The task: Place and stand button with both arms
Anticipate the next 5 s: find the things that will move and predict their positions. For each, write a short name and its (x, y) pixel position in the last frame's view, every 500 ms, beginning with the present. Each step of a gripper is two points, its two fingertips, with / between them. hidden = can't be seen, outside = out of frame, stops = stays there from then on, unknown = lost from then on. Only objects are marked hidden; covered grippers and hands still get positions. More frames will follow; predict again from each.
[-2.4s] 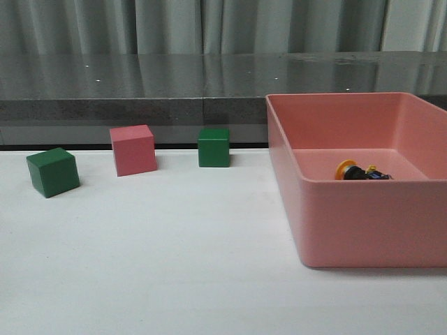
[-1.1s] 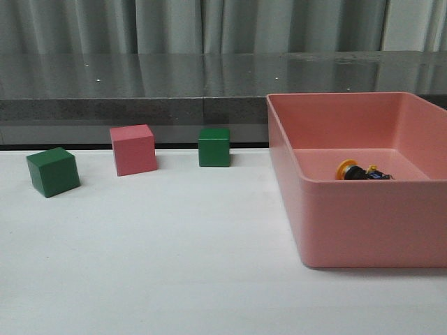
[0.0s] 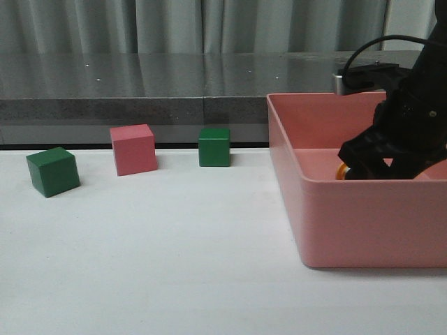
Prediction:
yellow-capped push button: (364, 175) (339, 112) (201, 114) (155, 184) (154, 204) stops
robot's right gripper: (364, 195)/(398, 186) (361, 148)/(380, 143) (212, 91)/(218, 81) (173, 202)/(176, 187) (163, 198)/(173, 173) (250, 15)/(250, 15) outside outside outside outside outside

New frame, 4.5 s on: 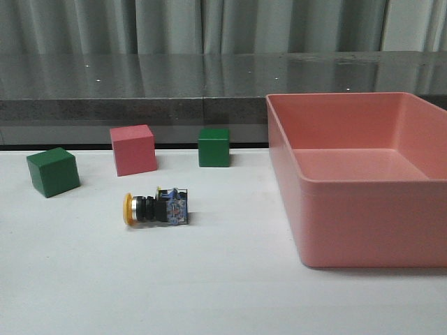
yellow-capped push button: (156, 207) (156, 207) (156, 207) (156, 207) (156, 207) (156, 207) (156, 207) (156, 207) (157, 208) (143, 195) (119, 172)
robot's left gripper: outside outside outside outside/(22, 97) (84, 78)/(98, 84) (142, 134)/(148, 143) (149, 150)/(147, 175) (148, 182)/(147, 205) (151, 208)/(151, 222) (148, 166)/(146, 178) (93, 133)/(81, 149)

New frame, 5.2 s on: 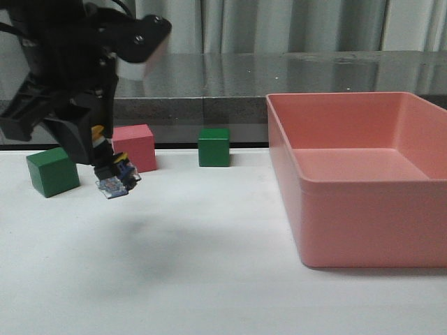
yellow-capped push button: (109, 163) (100, 199) stops
robot's left gripper: (97, 143)/(83, 161) (96, 175)/(78, 192) (100, 170)/(72, 197) (8, 100)/outside outside outside outside outside outside outside outside

